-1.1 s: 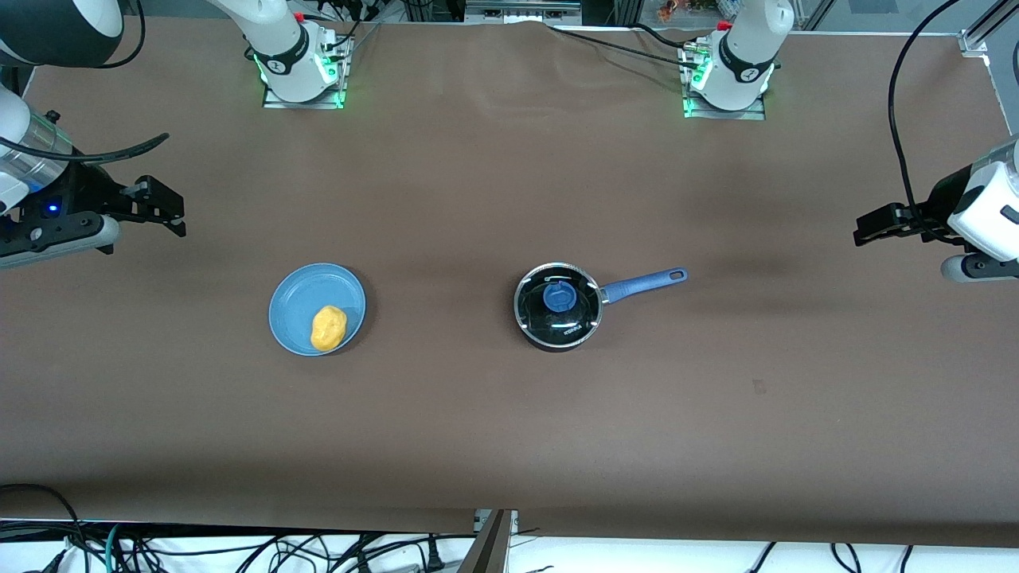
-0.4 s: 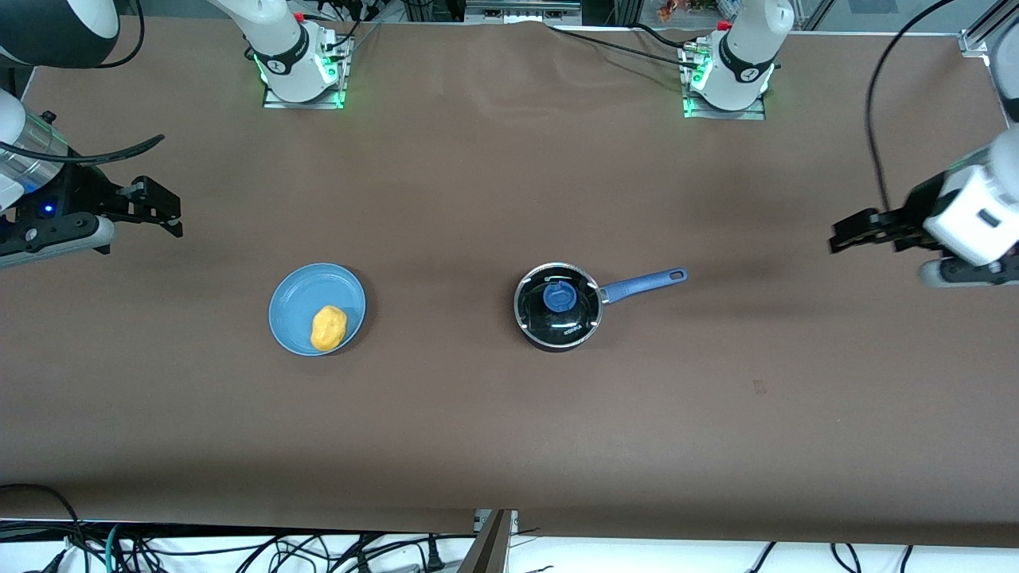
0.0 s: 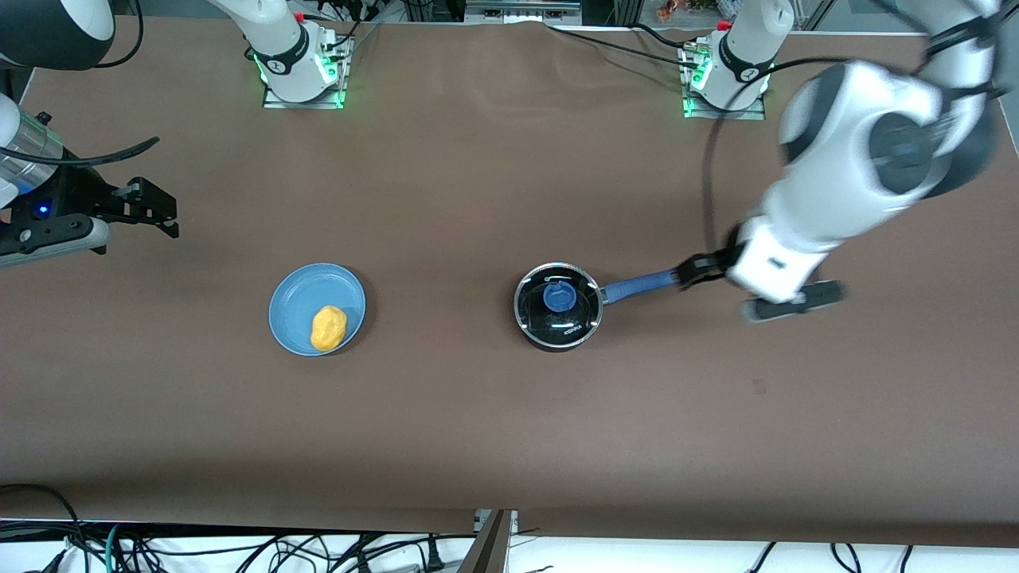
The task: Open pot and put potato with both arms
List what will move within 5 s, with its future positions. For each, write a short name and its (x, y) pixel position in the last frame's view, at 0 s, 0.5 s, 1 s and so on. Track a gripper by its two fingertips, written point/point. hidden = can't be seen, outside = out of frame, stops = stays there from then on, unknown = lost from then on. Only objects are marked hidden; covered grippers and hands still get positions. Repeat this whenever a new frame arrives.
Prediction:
glass lid with blue knob: (557, 306) (557, 306) (557, 306) (557, 306) (557, 306) (558, 308) (578, 315) (692, 334) (823, 331) (831, 330) (836, 329)
robot's left gripper: (684, 284)/(736, 272) (573, 305)/(618, 288) (547, 307)/(590, 290) (532, 304)/(574, 286) (536, 306)/(577, 290) (541, 304)/(570, 293) (552, 311)/(583, 299) (684, 331)/(719, 328) (828, 322)/(862, 328) (826, 320)/(856, 327) (833, 321)/(877, 329)
robot's right gripper: (107, 248)/(173, 233) (108, 248)/(174, 234) (107, 249)/(173, 235) (106, 249)/(172, 235) (105, 250)/(171, 236) (107, 258)/(171, 244) (149, 284)/(206, 272) (241, 325)/(286, 314) (302, 335)/(344, 327) (305, 333)/(345, 326) (321, 327)/(349, 325)

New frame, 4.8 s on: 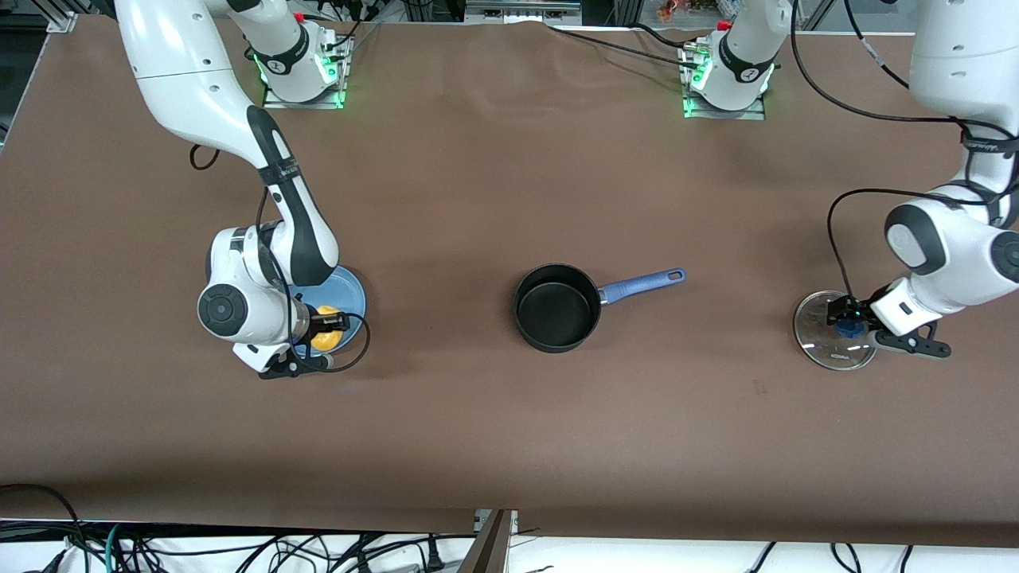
yellow potato: (328, 328) (380, 312) (518, 295) (560, 310) (574, 320) (567, 327) stops
robot's left gripper: (832, 322)/(870, 330) (834, 301)/(885, 305) (870, 244)/(931, 245) (865, 235)/(924, 232) stops
robot's right gripper: (314, 330)/(341, 326) (367, 310)/(395, 314) (507, 290)/(530, 304) (540, 300)/(564, 318) (503, 307)/(539, 326) (379, 318)/(425, 326) (263, 266)/(317, 266) (166, 222)/(230, 214) (101, 180)/(169, 172) stops

